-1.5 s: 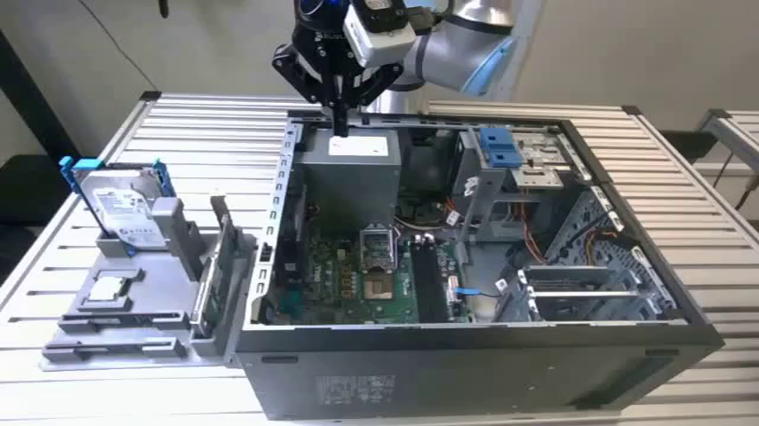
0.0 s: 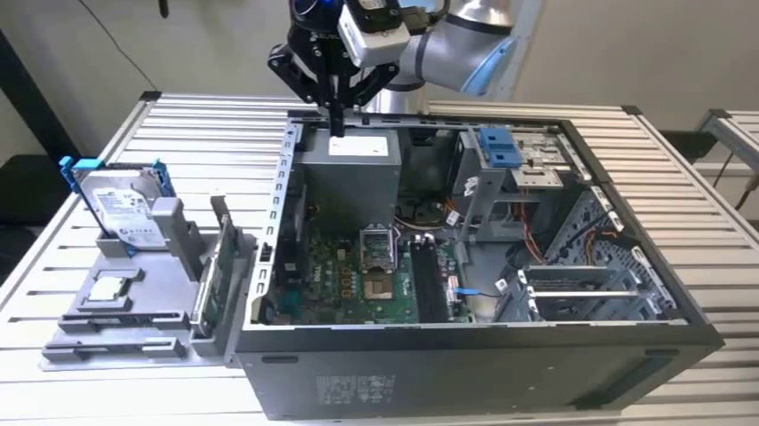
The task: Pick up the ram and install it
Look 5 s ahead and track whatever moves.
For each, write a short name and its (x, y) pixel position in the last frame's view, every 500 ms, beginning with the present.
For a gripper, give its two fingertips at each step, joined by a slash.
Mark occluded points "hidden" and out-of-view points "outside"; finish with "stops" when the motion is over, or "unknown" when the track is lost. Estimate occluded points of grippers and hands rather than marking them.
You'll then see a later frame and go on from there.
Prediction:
gripper: (338, 135)/(338, 135) (333, 135)/(333, 135) (327, 135)/(327, 135) (318, 135)/(317, 135) (310, 135)/(309, 135) (301, 135)/(300, 134) (292, 135)/(292, 134) (284, 135)/(283, 135) (277, 135)/(277, 135) (269, 135)/(268, 135) (260, 135)/(260, 135)

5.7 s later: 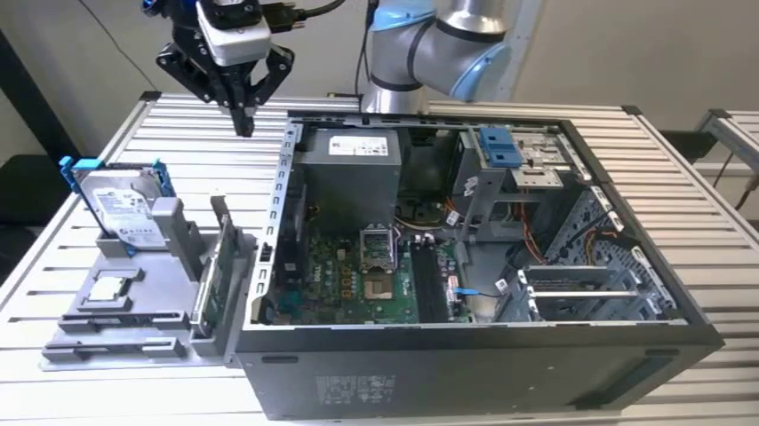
gripper: (247, 135)/(247, 135) (236, 135)/(236, 135) (226, 136)/(225, 136) (215, 136)/(215, 136) (205, 136)/(204, 136) (195, 136)/(194, 136) (185, 137)/(184, 137) (175, 137)/(174, 137) (164, 137)/(163, 137) (150, 138)/(150, 138) (137, 138)/(136, 138)

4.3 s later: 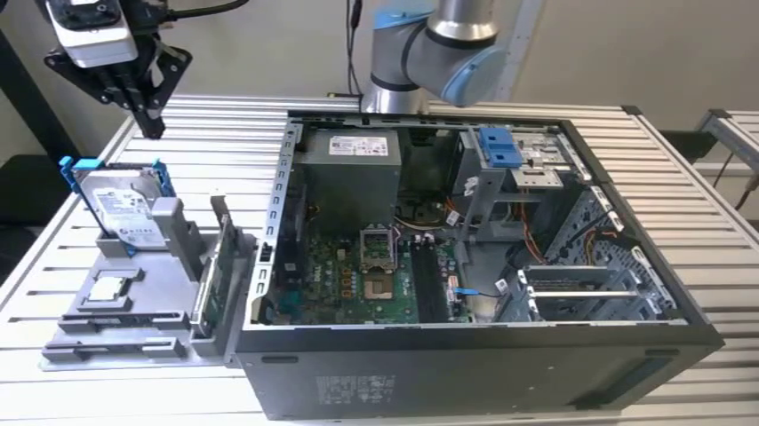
gripper: (156, 138)/(155, 138) (142, 138)/(142, 138) (129, 139)/(128, 139) (118, 141)/(118, 141) (113, 142)/(112, 142) (112, 142)/(112, 142) (111, 143)/(111, 143) (109, 145)/(109, 145) stops

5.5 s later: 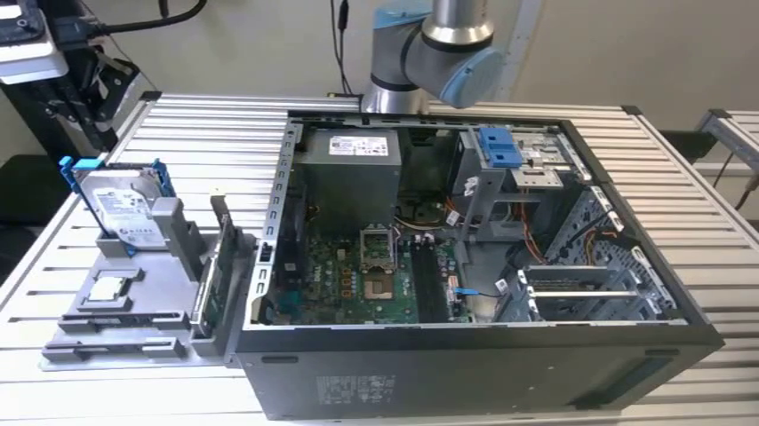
gripper: (107, 151)/(106, 151) (106, 152)/(106, 152) (105, 153)/(105, 153) (105, 154)/(104, 154) (104, 156)/(104, 156) (104, 157)/(103, 157) (103, 159)/(102, 159) (102, 160)/(102, 160) (99, 162)/(98, 162) (92, 166)/(91, 166) (88, 168)/(87, 168)

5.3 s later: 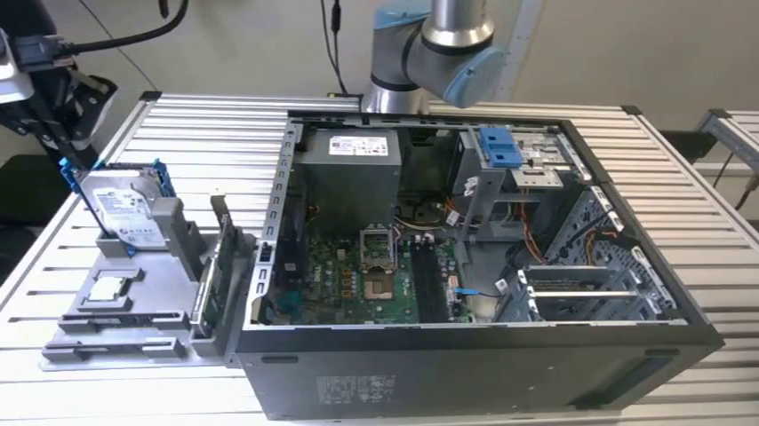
gripper: (86, 169)/(86, 169) (84, 171)/(83, 171) (82, 172)/(82, 172) (80, 174)/(80, 174) (73, 182)/(73, 182) (66, 194)/(65, 194) (58, 206)/(58, 206) (51, 218)/(51, 218) (46, 227)/(45, 227) (41, 238)/(40, 238) (35, 256)/(34, 256)

